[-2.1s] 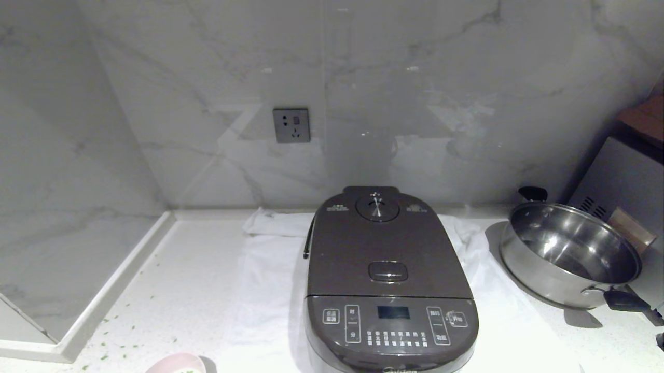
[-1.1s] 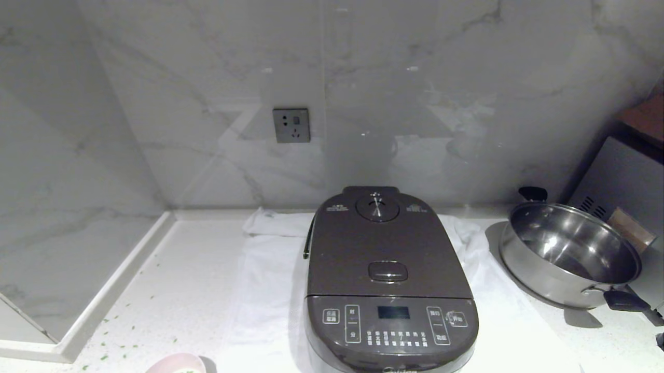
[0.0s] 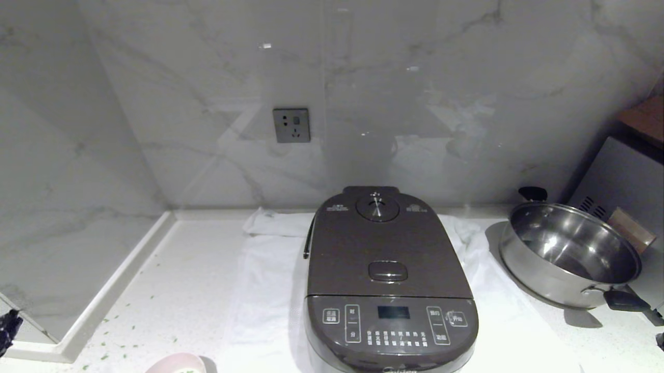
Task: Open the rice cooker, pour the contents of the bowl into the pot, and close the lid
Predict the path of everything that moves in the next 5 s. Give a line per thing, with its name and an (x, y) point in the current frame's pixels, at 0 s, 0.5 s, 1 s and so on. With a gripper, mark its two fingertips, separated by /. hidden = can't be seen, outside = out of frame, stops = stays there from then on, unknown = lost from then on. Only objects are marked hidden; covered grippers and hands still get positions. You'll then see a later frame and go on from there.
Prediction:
robot's left gripper: (15, 322)/(17, 323) (124, 183)/(126, 184) (260, 161)/(261, 161) (351, 246)/(353, 247) (419, 249)/(422, 250) (424, 260)/(426, 261) (403, 262)/(405, 263) (395, 269)/(397, 270) (393, 274)/(395, 276) (391, 282)/(392, 283) (400, 244)/(402, 245)

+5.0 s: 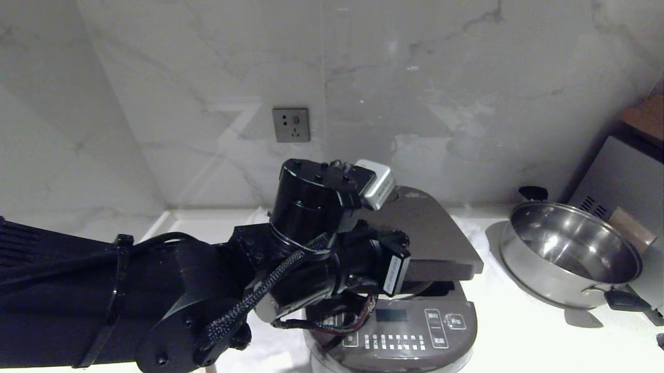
dark rice cooker lid: (390, 234) (394, 207) (394, 174) (393, 159) (392, 157) stops
robot's left gripper: (400, 244)/(402, 245) (374, 181)/(376, 182) (341, 141)/(343, 141) (287, 90)/(289, 90) (246, 112)/(247, 112) (175, 157)/(177, 156) (96, 217)/(98, 217) outside outside outside outside

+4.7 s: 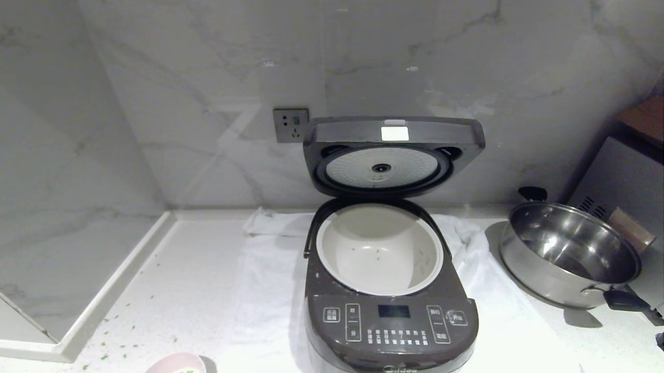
dark rice cooker lid: (391, 154) (391, 154) (391, 153) (391, 153) (383, 145) (374, 133) (394, 126) (508, 137) (606, 147) (629, 146) (653, 145)
chrome faucet handle: hidden hidden hidden hidden hidden hidden hidden hidden (44, 259) (106, 237) (168, 215)

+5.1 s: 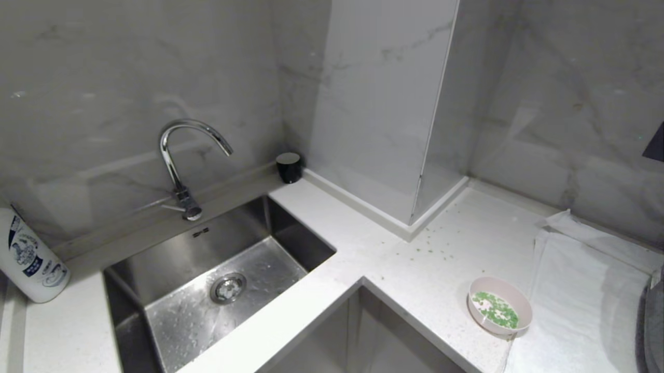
chrome faucet handle: (185, 209) (171, 232) stops
robot's left gripper: outside outside outside (7, 358)/(9, 358) (99, 277)/(101, 276) (140, 262)/(141, 261) (142, 256)/(143, 255) (138, 256)/(160, 244) (126, 250)/(161, 229) (125, 249)/(163, 223) (131, 248)/(153, 233)

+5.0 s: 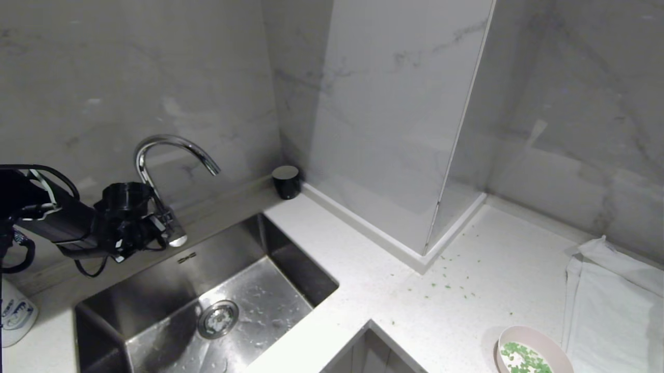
robot's left gripper: (131, 248)/(153, 233) (140, 242)/(145, 239) (139, 244)/(143, 241) (141, 247)/(145, 244) (143, 249)/(147, 246) (143, 250)/(147, 247) (143, 251)/(148, 248) (144, 252)/(149, 249) (144, 251)/(148, 248) (144, 250)/(148, 247) (136, 256)/(155, 242)

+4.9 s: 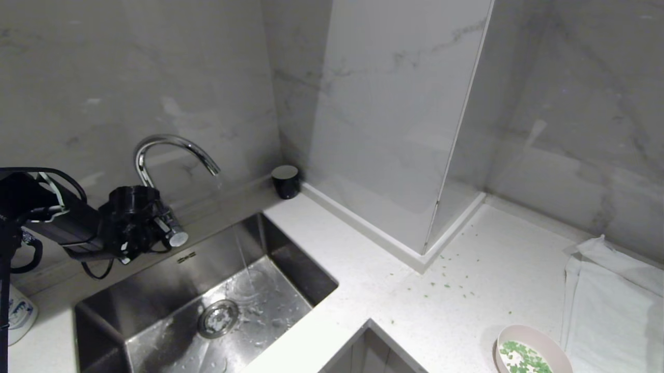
robot's left gripper: (139, 253)/(152, 244) (131, 258)/(161, 237) (130, 254)/(166, 227) (146, 266)/(188, 238) (174, 260)/(224, 241) (139, 260)/(196, 250) (79, 273)/(104, 274) outside outside outside outside

